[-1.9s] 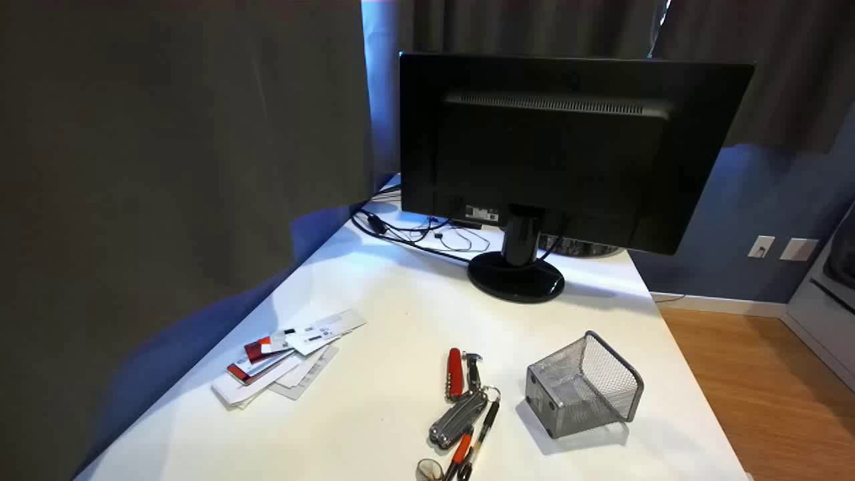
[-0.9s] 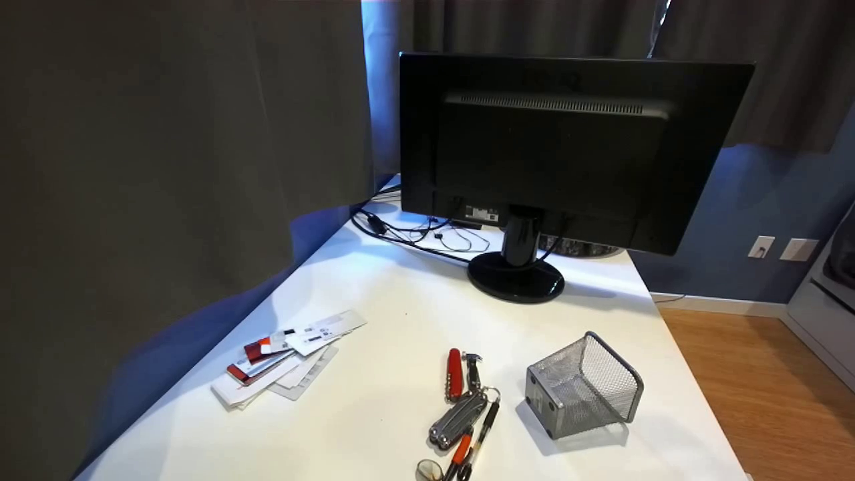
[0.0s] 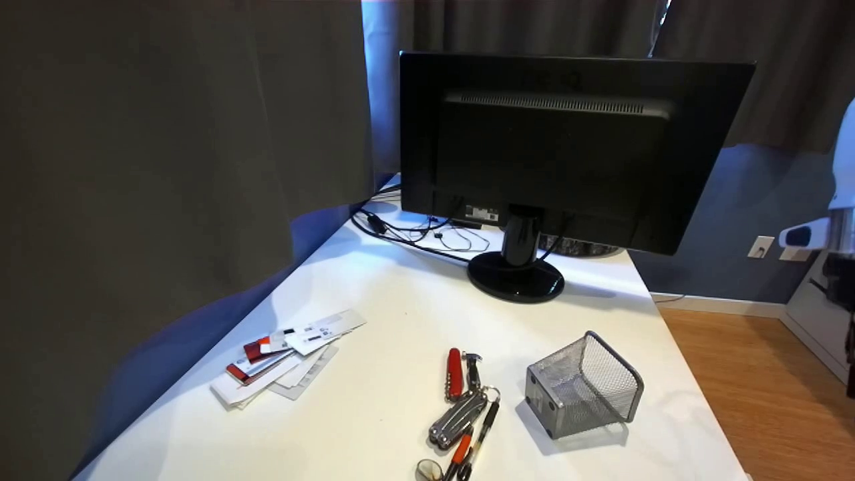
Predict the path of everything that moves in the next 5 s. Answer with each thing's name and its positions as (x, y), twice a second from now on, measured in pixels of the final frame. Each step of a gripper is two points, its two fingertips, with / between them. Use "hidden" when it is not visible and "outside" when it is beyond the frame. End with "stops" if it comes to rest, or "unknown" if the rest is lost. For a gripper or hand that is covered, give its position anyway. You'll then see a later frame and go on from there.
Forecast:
gripper: outside (826, 466)/outside (816, 463)/outside (816, 464)/outside outside outside outside outside outside outside outside

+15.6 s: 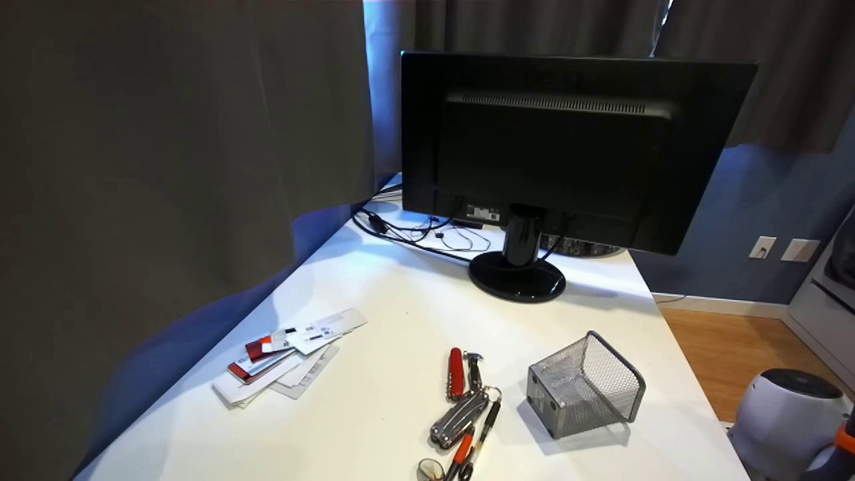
green pen: hidden hidden hidden hidden hidden hidden hidden hidden hidden (772, 480) (783, 456)
gripper: outside outside outside outside outside outside outside outside outside outside (760, 439)/(757, 444)

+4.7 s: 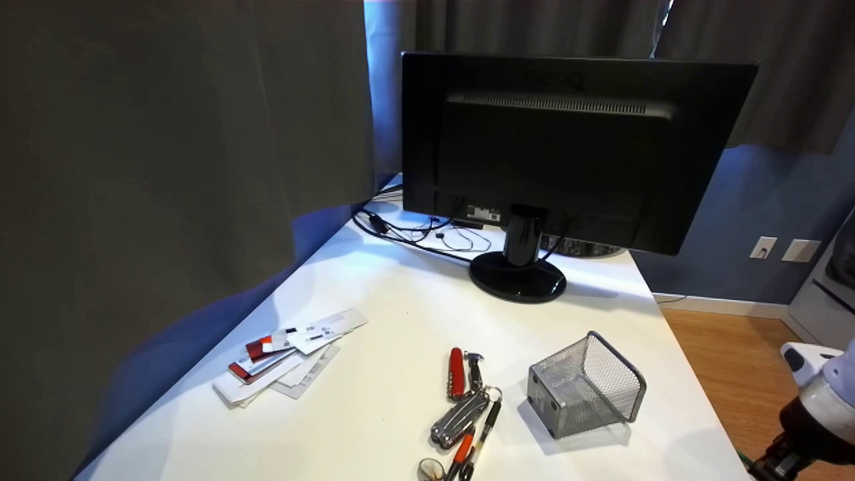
green pen: (772, 480) (788, 444) (794, 415) (788, 391) (743, 380) (705, 365) (669, 353) (651, 359) stops
gripper: (760, 471)/(757, 475) (763, 425)/(761, 429) (777, 389)/(775, 394) (763, 370)/(761, 375) (714, 360)/(712, 365) (682, 339)/(679, 343) (652, 340)/(649, 343) (635, 337)/(629, 344) (656, 344)/(641, 368) (697, 348)/(686, 377) (690, 343)/(693, 367)

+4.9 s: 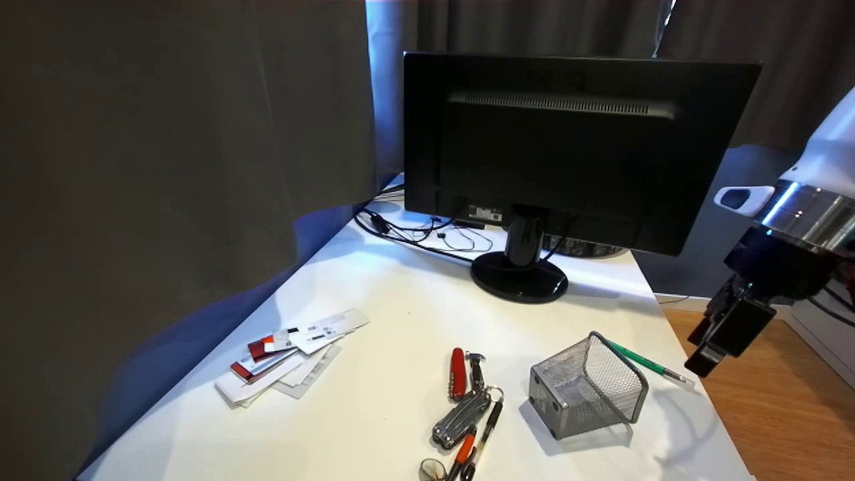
silver mesh pen holder: (585, 387) (585, 387) (585, 387) (585, 387) (589, 387) (577, 364) (594, 368) (619, 373) (629, 375) (639, 377) (648, 378)
gripper: (696, 345)/(695, 371) (680, 355)/(694, 375) (656, 367)/(670, 378) (624, 362)/(635, 368) (607, 369)/(611, 372) (604, 366)/(604, 366) (623, 369)/(624, 371) (652, 377)/(653, 380) (691, 365)/(693, 369) (698, 374)/(700, 378) (678, 393)/(681, 399)

